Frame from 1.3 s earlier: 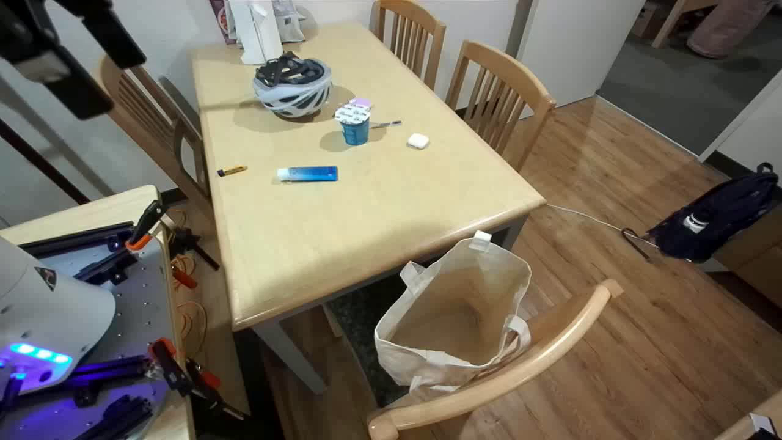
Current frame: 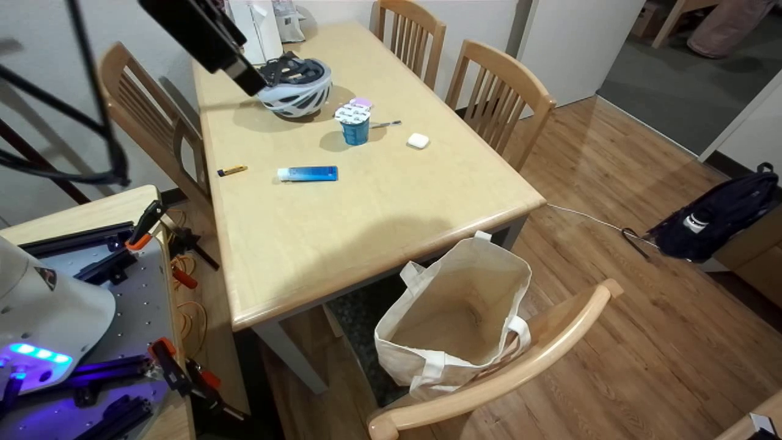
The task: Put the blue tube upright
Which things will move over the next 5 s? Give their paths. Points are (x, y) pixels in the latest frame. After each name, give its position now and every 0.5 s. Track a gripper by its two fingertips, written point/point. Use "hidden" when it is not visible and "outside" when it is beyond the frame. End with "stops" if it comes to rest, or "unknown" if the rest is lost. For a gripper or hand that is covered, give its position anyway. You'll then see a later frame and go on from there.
gripper: (259, 89)/(243, 49) (286, 93)/(261, 53) (280, 93)/(259, 52) (278, 123)/(262, 89) (276, 140)/(264, 110) (281, 148)/(270, 122) (282, 153)/(280, 130) (287, 153)/(289, 131) (298, 167)/(306, 148) (317, 172)/(321, 151) (321, 175)/(326, 155)

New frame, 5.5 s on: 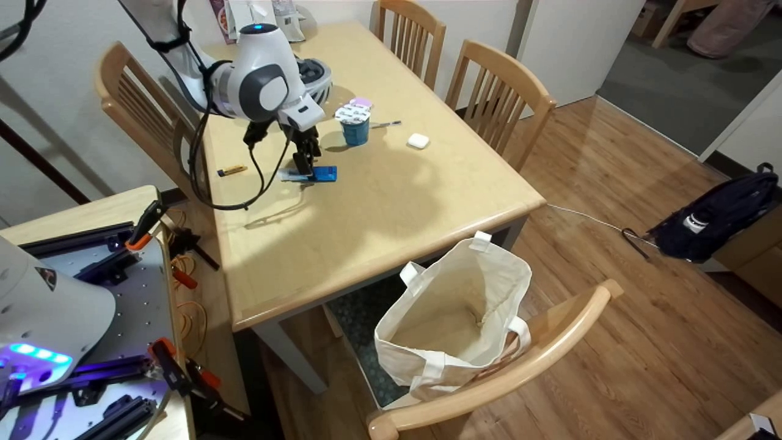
blue tube with white cap: (308, 174) (308, 174) (308, 174) (308, 165) (302, 148) (294, 148) (295, 166) (297, 183) stops
gripper: (313, 179)/(317, 157) (314, 185)/(317, 164) (319, 178)/(318, 167) (320, 171)/(320, 167) (321, 136)/(321, 134) (301, 137)/(303, 137) (290, 143)/(294, 141) (303, 144)/(303, 134) (286, 152)/(284, 137) (272, 165)/(264, 152) (286, 165)/(267, 156)

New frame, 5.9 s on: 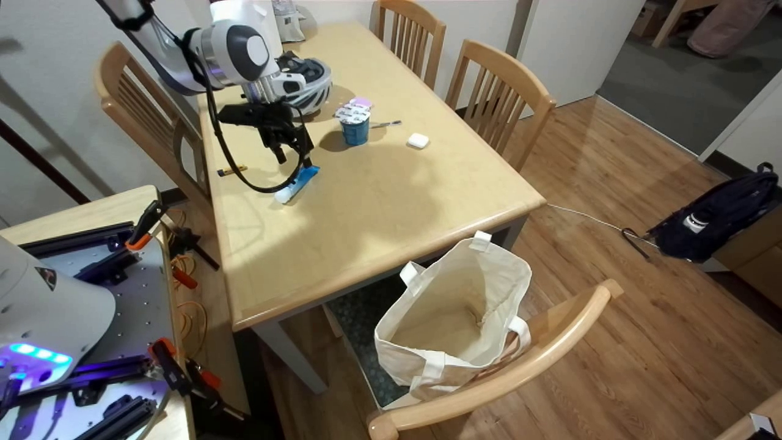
blue tube with white cap: (297, 183) (297, 183) (297, 183) (297, 183) (297, 183) (301, 182) (309, 173) (317, 147) (311, 149) stops
gripper: (308, 166)/(285, 162) (313, 158)/(291, 153) (318, 160)/(295, 156) (321, 165)/(299, 161) (326, 172)/(307, 167) (322, 172)/(315, 170) (338, 162)/(338, 162) (346, 133)/(346, 133) (342, 111)/(341, 111) (330, 135)/(330, 135) (336, 135)/(336, 135)

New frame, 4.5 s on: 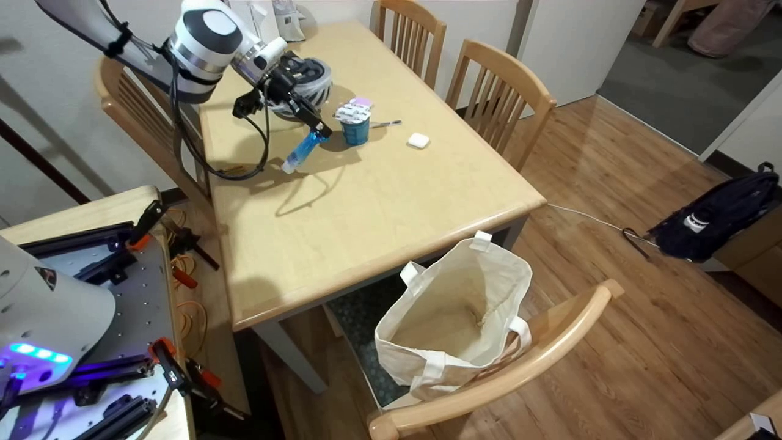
blue tube with white cap: (304, 150) (306, 147) (298, 155) (310, 155) (323, 155) (327, 161) (326, 171) (345, 161) (348, 144) (343, 153) (343, 156)
gripper: (330, 134)/(330, 134) (336, 135)/(336, 135) (325, 140)/(325, 140) (342, 115)/(342, 115) (343, 118)/(344, 118) (336, 124)/(337, 124) (346, 145)/(346, 144) (353, 141)/(353, 140) (353, 115)/(353, 115) (347, 135)/(347, 134) (343, 142)/(350, 136)

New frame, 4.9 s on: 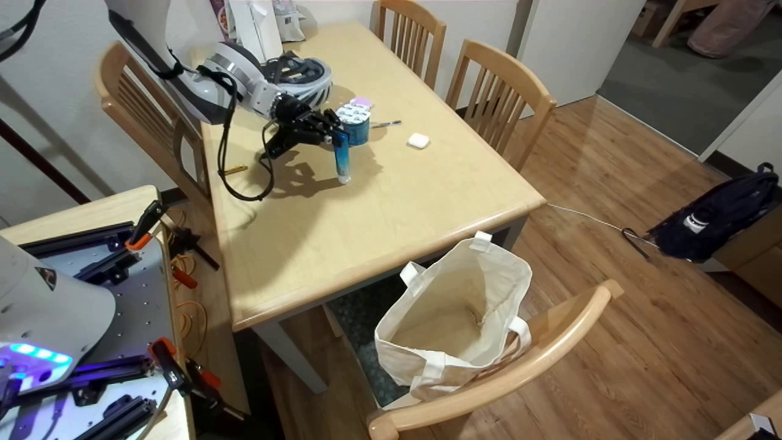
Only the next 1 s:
gripper: (343, 141)/(349, 136) (348, 137)/(364, 123) (350, 121)/(370, 107)

